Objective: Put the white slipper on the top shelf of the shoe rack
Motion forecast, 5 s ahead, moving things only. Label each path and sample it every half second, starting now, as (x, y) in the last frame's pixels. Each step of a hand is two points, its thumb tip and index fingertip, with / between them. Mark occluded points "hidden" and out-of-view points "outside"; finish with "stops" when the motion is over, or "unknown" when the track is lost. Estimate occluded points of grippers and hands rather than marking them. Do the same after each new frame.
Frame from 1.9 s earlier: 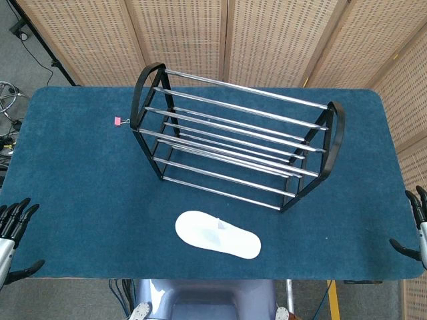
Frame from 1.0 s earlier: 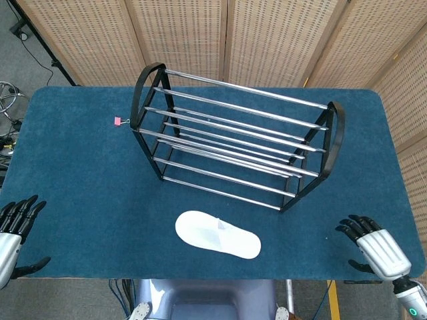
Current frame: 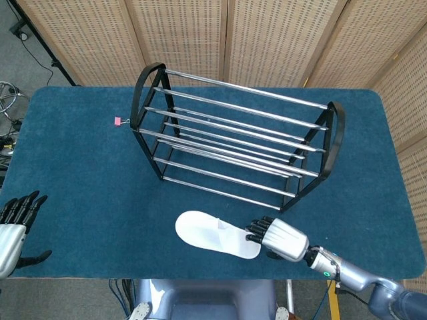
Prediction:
white slipper: (218, 235) (218, 235) (218, 235) (218, 235) (220, 237) (222, 235) (224, 233) (232, 239) (242, 229) (248, 220) (249, 214)
right robot hand: (267, 254)/(246, 237) (236, 240)/(213, 225) (225, 234)/(202, 220) (216, 235)/(196, 223) (220, 236)/(202, 225) (224, 233)/(209, 222) (229, 232)/(215, 219) (238, 238)/(222, 226) (251, 230)/(232, 217) (260, 221)/(242, 205) (260, 217)/(243, 199)

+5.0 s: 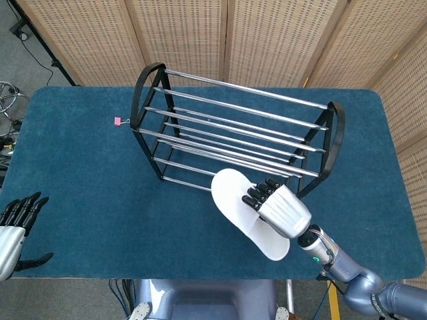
white slipper: (249, 214) (244, 212) (241, 209) (240, 205) (239, 200) (239, 191) (245, 180) (247, 171) (248, 164) (246, 157) (247, 155)
right robot hand: (260, 217)/(243, 199) (254, 213)/(238, 195) (250, 209)/(239, 193) (250, 201)/(242, 186) (246, 194)/(241, 180) (248, 182)/(244, 167) (251, 170)/(249, 153) (253, 161)/(252, 147) (254, 153)/(256, 139) (255, 149)/(258, 132) (255, 146)/(257, 129)

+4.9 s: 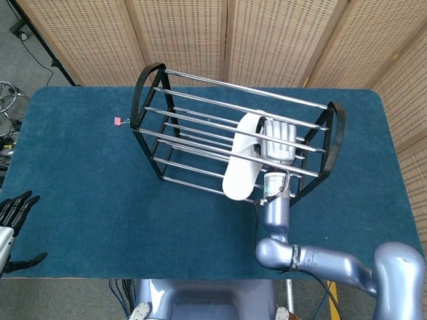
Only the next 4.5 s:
left robot hand: (47, 253)/(39, 197) (48, 255)/(41, 197) (49, 255)/(43, 198) (49, 256)/(44, 199) (52, 257)/(47, 200) (54, 257)/(51, 201) (55, 257)/(53, 201) (56, 258)/(54, 202) (58, 259)/(56, 203) (55, 260)/(52, 204)
right robot hand: (255, 146)/(258, 131) (254, 147)/(255, 120) (251, 152)/(254, 120) (244, 161)/(247, 129) (242, 174)/(241, 142) (238, 191)/(235, 160) (244, 224)/(228, 194) (274, 236)/(257, 217) (321, 236)/(305, 215) (355, 240)/(351, 200)

